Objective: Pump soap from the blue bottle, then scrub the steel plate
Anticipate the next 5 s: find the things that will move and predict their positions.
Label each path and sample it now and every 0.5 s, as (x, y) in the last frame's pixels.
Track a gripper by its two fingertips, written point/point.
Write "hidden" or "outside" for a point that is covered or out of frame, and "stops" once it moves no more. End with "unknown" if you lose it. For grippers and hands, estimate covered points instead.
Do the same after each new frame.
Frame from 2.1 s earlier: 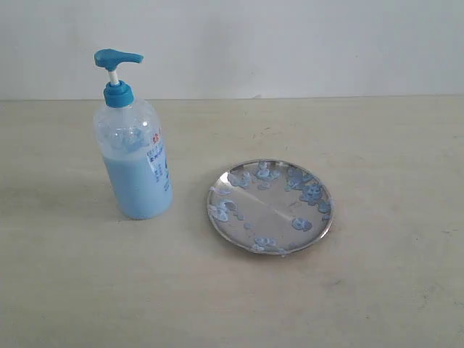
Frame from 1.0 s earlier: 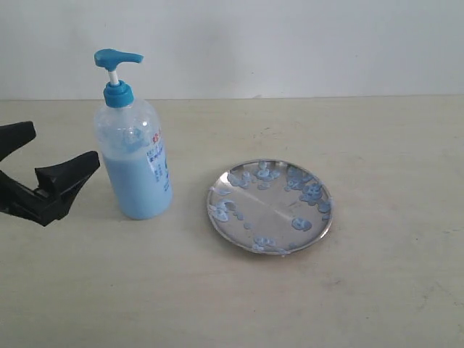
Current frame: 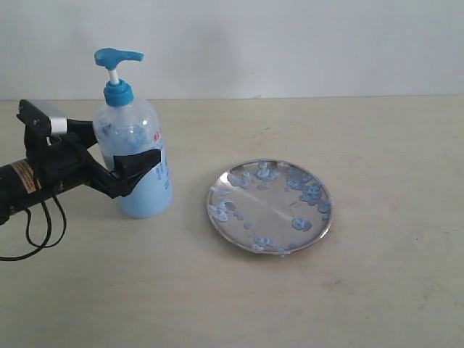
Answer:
blue soap pump bottle: (133, 146) (130, 142) (130, 141) (138, 147) (145, 151) (153, 155) (184, 153) stops
robot's left gripper: (119, 126)/(158, 154) (129, 131)/(165, 158) (135, 133)/(163, 156) (147, 140)/(171, 166) (156, 142)/(177, 172) (165, 146)/(184, 180) (191, 144)/(210, 181) (189, 141)/(209, 177) stops
robot's right gripper: outside outside outside outside outside outside outside (198, 14)/(198, 14) (199, 40)/(199, 40) (196, 50)/(196, 50) (189, 74)/(189, 74)

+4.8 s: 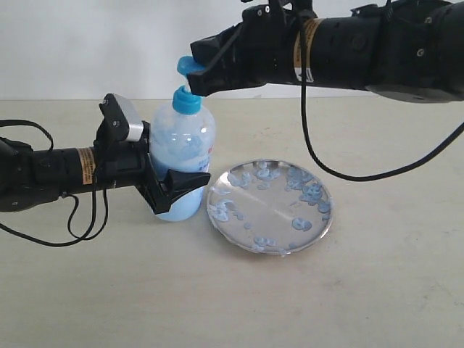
blue soap pump bottle: (183, 150) (182, 152) (174, 137) (167, 142) stops
robot's left gripper: (188, 140)/(208, 175) (188, 140)/(208, 176) (179, 129)/(205, 157) (172, 135)/(201, 157) (173, 136)/(203, 160) (170, 120)/(206, 152) (95, 66)/(141, 99) outside outside outside outside
robot's right gripper: (193, 66)/(193, 66) (191, 80)/(191, 80) (213, 37)/(213, 37) outside outside outside outside outside outside (440, 63)/(440, 63) (319, 169)/(319, 169)

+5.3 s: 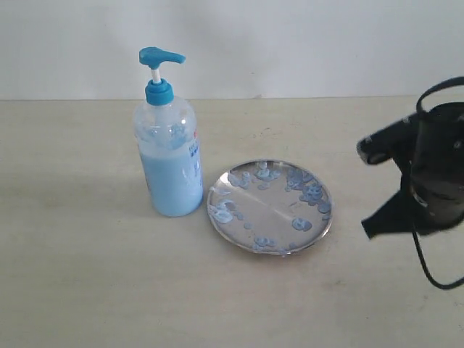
robot's right gripper: (423, 218)/(423, 218) (310, 172)/(310, 172) (297, 148)/(297, 148) (286, 147)/(286, 147) (263, 149)/(263, 149) (269, 177)/(269, 177) (308, 191)/(308, 191) (347, 98)/(347, 98) (459, 123)/(459, 123) outside outside

